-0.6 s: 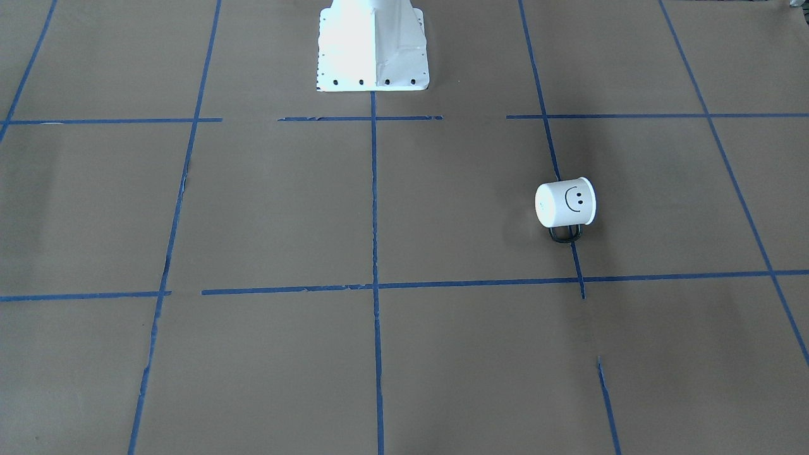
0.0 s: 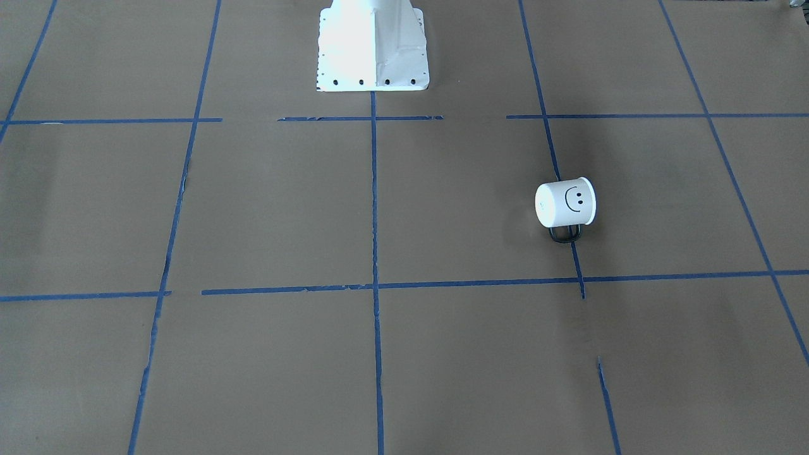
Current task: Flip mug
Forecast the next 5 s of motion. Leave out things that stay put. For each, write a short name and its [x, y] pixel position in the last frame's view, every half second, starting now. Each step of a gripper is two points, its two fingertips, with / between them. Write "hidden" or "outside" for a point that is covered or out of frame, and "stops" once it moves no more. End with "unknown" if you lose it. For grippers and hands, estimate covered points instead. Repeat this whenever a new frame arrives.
white smiley mug with black handle: [565, 205] [565, 205] [565, 205] [565, 205] [565, 205] [565, 205] [564, 206] [559, 206] [530, 210] [495, 212] [435, 206]
robot's left gripper: outside outside [779, 205]/[736, 197] [673, 185]/[647, 175] [609, 183]/[595, 167] [584, 203]/[573, 186] [548, 199]/[544, 192] [554, 202]/[554, 201] [539, 206]/[538, 205] [472, 211]/[470, 211] [397, 215]/[395, 215]

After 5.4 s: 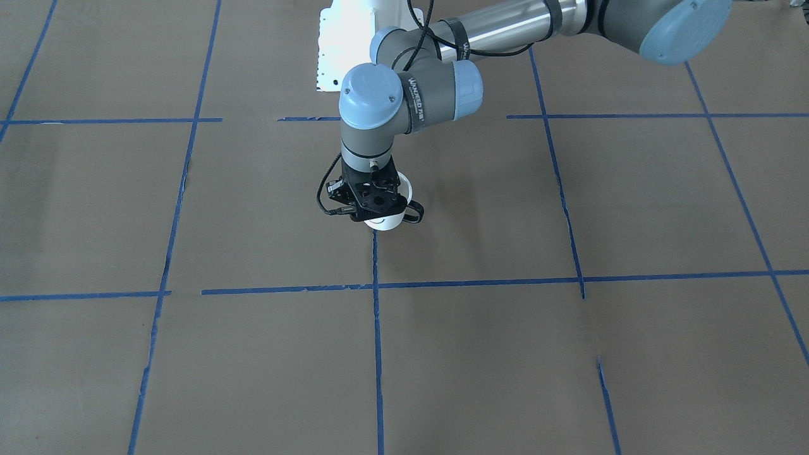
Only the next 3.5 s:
robot's left gripper: [365, 208]/[363, 208] [372, 200]/[348, 204] [421, 189]/[373, 190] [612, 214]/[557, 206] outside/[801, 199] outside stops

